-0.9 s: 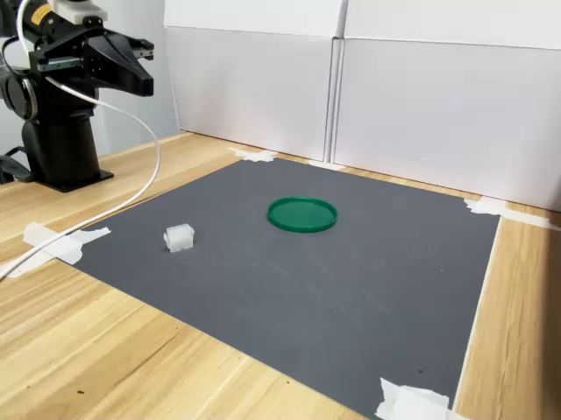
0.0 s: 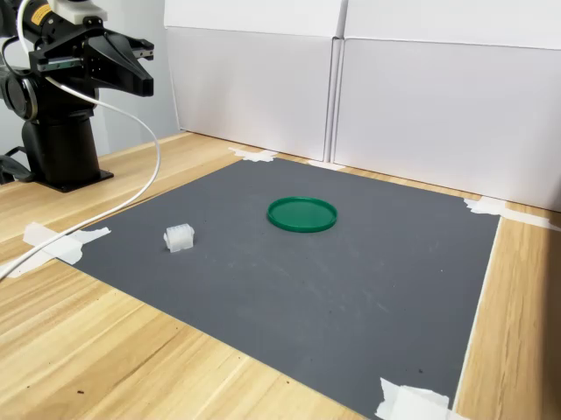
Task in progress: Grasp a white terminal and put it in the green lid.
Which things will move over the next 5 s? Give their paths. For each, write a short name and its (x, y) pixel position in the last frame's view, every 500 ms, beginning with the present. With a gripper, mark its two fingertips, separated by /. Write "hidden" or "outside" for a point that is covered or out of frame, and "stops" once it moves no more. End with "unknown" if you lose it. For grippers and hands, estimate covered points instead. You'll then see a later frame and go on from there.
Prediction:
black robot gripper: (146, 88)/(151, 87) (162, 69)/(166, 67) (170, 73)/(173, 71) (165, 107)/(167, 105) (155, 121)/(154, 120) (160, 141)/(153, 137) (158, 154)/(145, 146) (165, 173)/(147, 162) (166, 192)/(150, 178) (176, 208)/(159, 193) (181, 234)/(163, 216)

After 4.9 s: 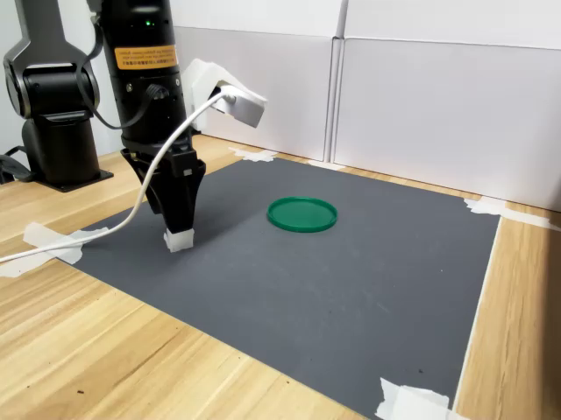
white terminal block: (179, 238) (179, 238) (179, 238) (181, 232) (196, 169) (250, 120) (289, 157) (295, 181) (295, 197) (295, 210) (295, 210)
black robot gripper: (181, 230)/(163, 212) (180, 250)/(162, 231) (183, 254)/(170, 239) (182, 245)/(175, 237) (196, 180)/(190, 175) (253, 130)/(244, 127) (295, 167)/(284, 163) (308, 129)/(302, 123) (315, 66)/(316, 60) outside outside

